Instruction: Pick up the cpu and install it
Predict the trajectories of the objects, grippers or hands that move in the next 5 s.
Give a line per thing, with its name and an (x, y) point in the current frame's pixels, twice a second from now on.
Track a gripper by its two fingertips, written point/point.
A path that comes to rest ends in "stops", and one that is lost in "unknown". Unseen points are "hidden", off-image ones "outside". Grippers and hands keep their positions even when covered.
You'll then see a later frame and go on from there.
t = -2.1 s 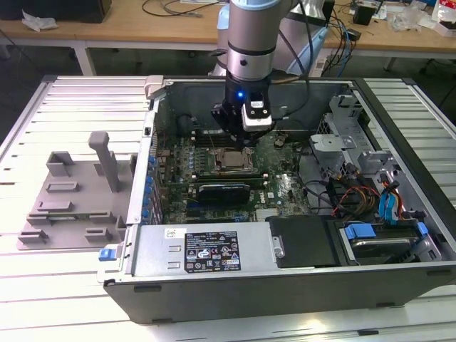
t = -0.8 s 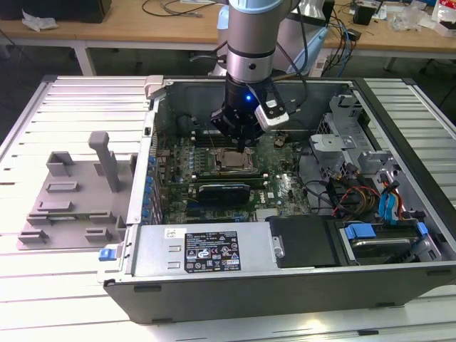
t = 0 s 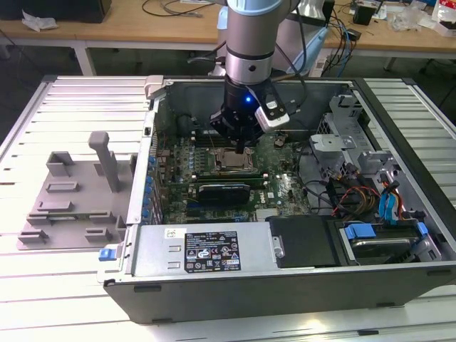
gripper: (239, 152)/(239, 152) (234, 153)/(234, 153) (229, 154)/(229, 154) (226, 155)/(225, 155) (223, 156)/(223, 156) (222, 158)/(222, 158) (220, 159)/(220, 159) stops

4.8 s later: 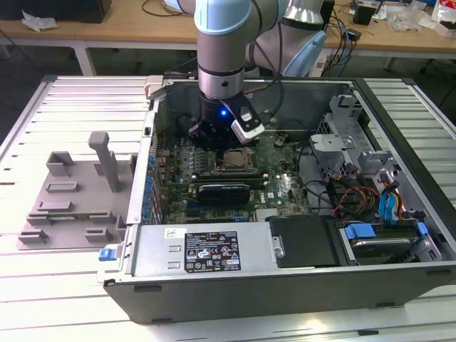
gripper: (219, 162)/(219, 162) (219, 162)/(219, 162) (219, 159)/(219, 159) (220, 153)/(219, 153) (220, 152)/(220, 152) (233, 152)/(232, 152) (237, 153)/(236, 153) (237, 153)/(237, 153) (237, 153)/(237, 153) (237, 153)/(237, 153) (237, 149)/(237, 149)

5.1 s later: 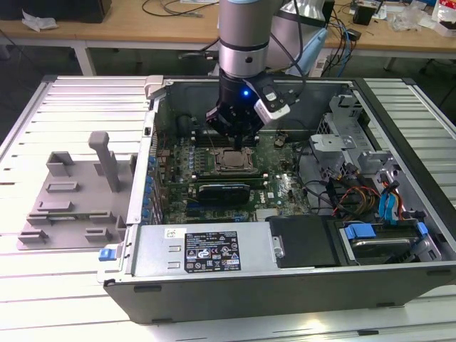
gripper: (237, 149)/(237, 149) (238, 145)/(237, 145) (238, 144)/(238, 144) (236, 144)/(235, 144) (231, 144)/(230, 144) (222, 144)/(222, 144) (214, 144)/(214, 144) (209, 144)/(208, 144) (203, 143)/(203, 143) (203, 138)/(202, 139) (203, 137)/(203, 137)

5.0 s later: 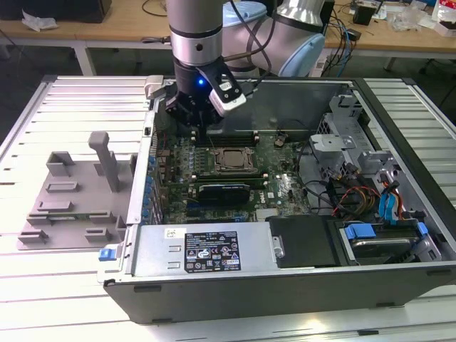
thin metal CPU socket lever: (212, 140) (212, 140) (212, 140) (212, 140) (212, 140) (217, 140) (224, 140) stops
gripper: (203, 137)/(203, 137) (200, 133)/(200, 133) (199, 128)/(199, 128) (199, 125)/(199, 125) (201, 127)/(200, 127) (208, 127)/(208, 127) (219, 128)/(219, 128) (221, 128)/(220, 128) (224, 130)/(224, 130) (229, 135)/(228, 135) (229, 136)/(228, 136)

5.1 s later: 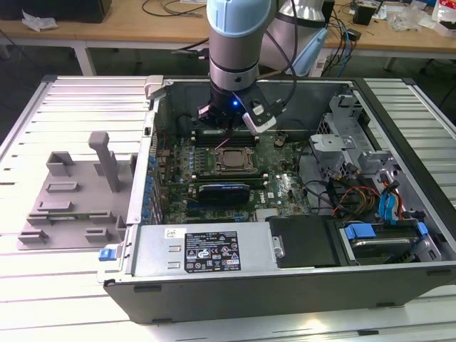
gripper: (229, 136)/(228, 136) (229, 137)/(229, 137) (231, 139)/(231, 139) (233, 141)/(233, 141) (234, 141)/(234, 141) (234, 141)/(234, 141) (235, 143)/(234, 143) stops

